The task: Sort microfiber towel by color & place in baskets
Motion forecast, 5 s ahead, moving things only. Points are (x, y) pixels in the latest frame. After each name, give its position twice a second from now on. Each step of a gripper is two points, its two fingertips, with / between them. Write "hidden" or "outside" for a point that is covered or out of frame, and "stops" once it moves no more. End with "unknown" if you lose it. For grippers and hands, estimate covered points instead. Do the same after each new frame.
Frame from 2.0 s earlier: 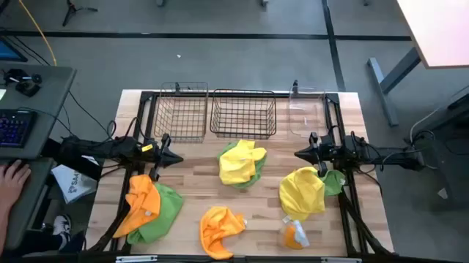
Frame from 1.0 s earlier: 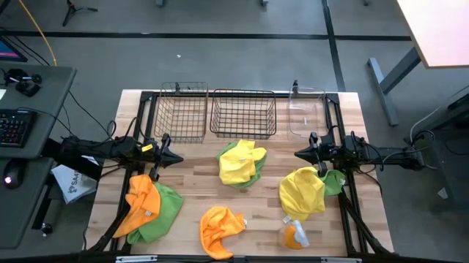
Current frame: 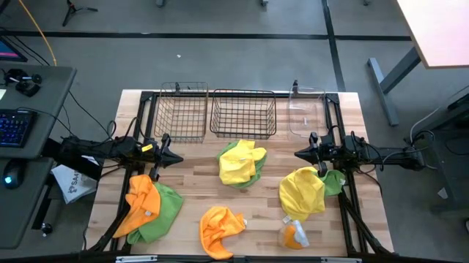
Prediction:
yellow towel: (302, 193) (302, 193) (302, 193) (302, 193) (302, 193) (302, 193) (302, 193) (302, 193) (304, 186) (314, 154) (324, 121)
robot's right gripper: (295, 154)/(295, 154) (295, 154)/(295, 154) (295, 154)/(295, 154) (295, 154)/(295, 154) (307, 131)/(307, 131) (320, 110)/(320, 110) (294, 124)/(294, 123) (298, 181)/(307, 176) (295, 182)/(302, 177) (284, 128)/(284, 128) (331, 67)/(331, 67)

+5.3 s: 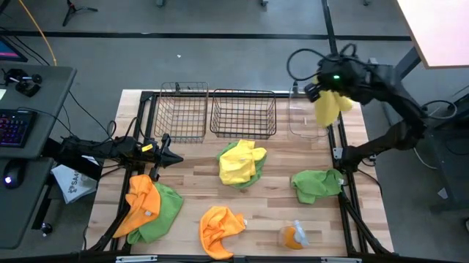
yellow towel: (330, 102) (317, 108) (306, 115) (304, 118) stops
green towel: (318, 184) (318, 184) (318, 184) (318, 184) (318, 184) (318, 184) (318, 184) (319, 185) (319, 180) (265, 127) (239, 109)
robot's right gripper: (317, 74)/(317, 74) (316, 80)/(316, 80) (311, 95)/(311, 95) (302, 110)/(305, 109) (308, 110)/(321, 107) (306, 169)/(315, 163) (306, 180)/(316, 171) (304, 187)/(313, 177) (307, 177)/(308, 176) (258, 114)/(258, 114) (238, 107)/(242, 105)

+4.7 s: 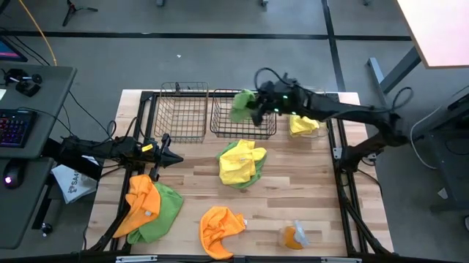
green towel: (244, 106) (235, 112) (240, 121) stops
orange towel: (140, 205) (140, 205) (140, 205) (140, 205) (140, 205) (140, 205) (140, 207) (155, 188) (185, 85) (193, 102) (192, 112)
robot's left gripper: (183, 160)/(183, 160) (183, 160)/(183, 160) (183, 160)/(183, 160) (164, 129)/(164, 129) (161, 182)/(160, 186) (146, 188)/(150, 192) (149, 193)/(152, 196) (170, 157)/(170, 157) (147, 68)/(147, 68) (181, 83)/(181, 83) (166, 75)/(166, 75)
robot's right gripper: (245, 104)/(245, 104) (237, 109)/(244, 105) (259, 133)/(267, 125) (264, 152)/(272, 144) (265, 142)/(275, 134) (273, 145)/(282, 135) (274, 144)/(282, 133) (274, 141)/(282, 129) (274, 135)/(283, 124) stops

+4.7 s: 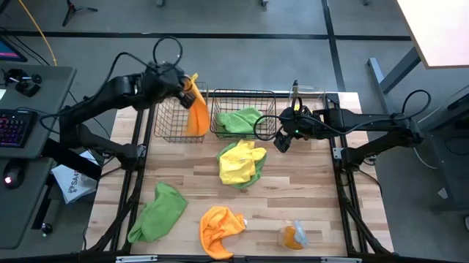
orange towel: (196, 108) (189, 115) (183, 120) stops
orange towel: (219, 230) (219, 230) (219, 230) (219, 230) (219, 230) (219, 230) (221, 231) (214, 200) (195, 136) (180, 92) (185, 103)
robot's left gripper: (183, 76)/(183, 76) (172, 89)/(172, 89) (182, 100)/(184, 103) (192, 105)/(197, 111) (203, 187)/(204, 195) (210, 221)/(210, 232) (214, 219)/(213, 229) (208, 211)/(208, 212) (182, 119)/(183, 119) (177, 72)/(178, 72) (181, 97)/(181, 97)
robot's right gripper: (274, 134)/(283, 123) (274, 133)/(283, 122) (274, 132)/(284, 121) (272, 140)/(281, 129) (273, 142)/(280, 129) (273, 139)/(280, 126) (274, 143)/(281, 131) (274, 143)/(282, 132) (281, 144)/(285, 129) (278, 135)/(284, 121) (278, 135)/(287, 125)

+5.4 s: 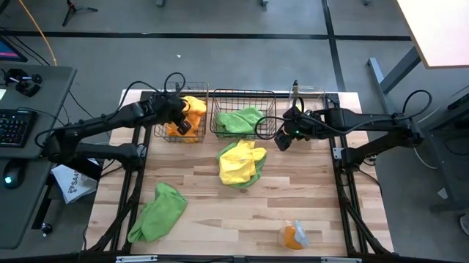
green towel: (158, 215) (158, 215) (158, 215) (158, 215) (173, 199) (195, 174) (221, 143) (247, 112) (248, 119) stops
robot's left gripper: (184, 111)/(186, 114) (181, 117)/(187, 124) (155, 189)/(163, 196) (152, 208)/(161, 216) (165, 205)/(166, 207) (199, 133)/(199, 133) (238, 93)/(238, 93) (244, 104)/(246, 107) (229, 113)/(233, 120) (210, 116)/(215, 124) (190, 96)/(195, 104)
robot's right gripper: (276, 134)/(287, 126) (277, 135)/(287, 125) (277, 135)/(286, 124) (277, 132)/(286, 121) (277, 132)/(286, 121) (274, 131)/(283, 120) (284, 119)/(294, 108) (286, 116)/(297, 106) (278, 132)/(289, 125) (251, 164)/(262, 156) (243, 166)/(252, 160)

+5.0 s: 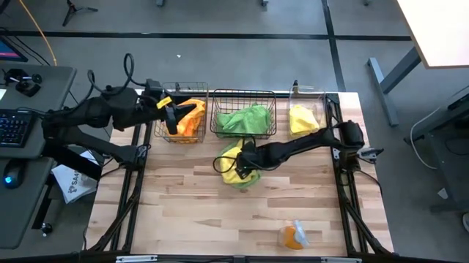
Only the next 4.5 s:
yellow towel: (239, 162) (275, 134) (301, 112) (306, 104) (307, 96) (308, 97) (306, 117) stops
robot's left gripper: (190, 96)/(195, 104) (180, 82)/(180, 90) (193, 86)/(195, 94) (193, 85)/(196, 94) (192, 83)/(195, 90) (192, 82)/(195, 90) (192, 82)/(195, 90) (192, 82)/(195, 90) (197, 87)/(200, 97) (236, 148)/(234, 159)
robot's right gripper: (243, 166)/(252, 160) (276, 130)/(277, 130) (330, 86)/(330, 86) (307, 94)/(307, 94) (317, 79)/(317, 79) (319, 82)/(319, 82) (316, 113)/(316, 113) (307, 117)/(308, 117) (306, 109)/(318, 106) (306, 97)/(318, 95)

